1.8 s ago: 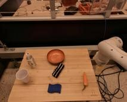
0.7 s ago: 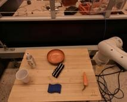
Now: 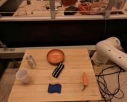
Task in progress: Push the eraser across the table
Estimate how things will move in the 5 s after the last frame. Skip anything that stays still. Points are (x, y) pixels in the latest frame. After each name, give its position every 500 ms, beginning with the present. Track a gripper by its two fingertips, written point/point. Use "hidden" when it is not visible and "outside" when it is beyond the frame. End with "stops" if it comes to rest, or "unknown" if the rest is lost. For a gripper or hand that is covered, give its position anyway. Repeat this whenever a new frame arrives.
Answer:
robot's right gripper: (95, 73)/(91, 59) (94, 73)/(89, 59) (90, 74)/(84, 60) (85, 74)/(78, 60) (82, 74)/(75, 61) (80, 75)/(72, 62) (78, 75)/(70, 63) (76, 75)/(68, 63) (75, 75)/(67, 64) (74, 75)/(66, 64) (74, 75)/(65, 64)

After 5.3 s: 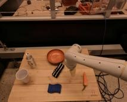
black eraser with white stripes: (58, 70) (58, 70) (58, 70) (58, 70) (58, 70) (58, 70) (58, 70) (57, 70) (55, 70) (53, 70) (53, 69)
robot's right gripper: (73, 75)/(65, 64) (73, 76)/(65, 65) (72, 75)/(64, 65) (70, 73)/(66, 68) (68, 71)/(67, 70) (67, 71)/(67, 71) (64, 72)/(63, 71) (60, 73)/(59, 72) (56, 73)/(56, 72) (52, 73)/(51, 72) (51, 72)/(51, 71)

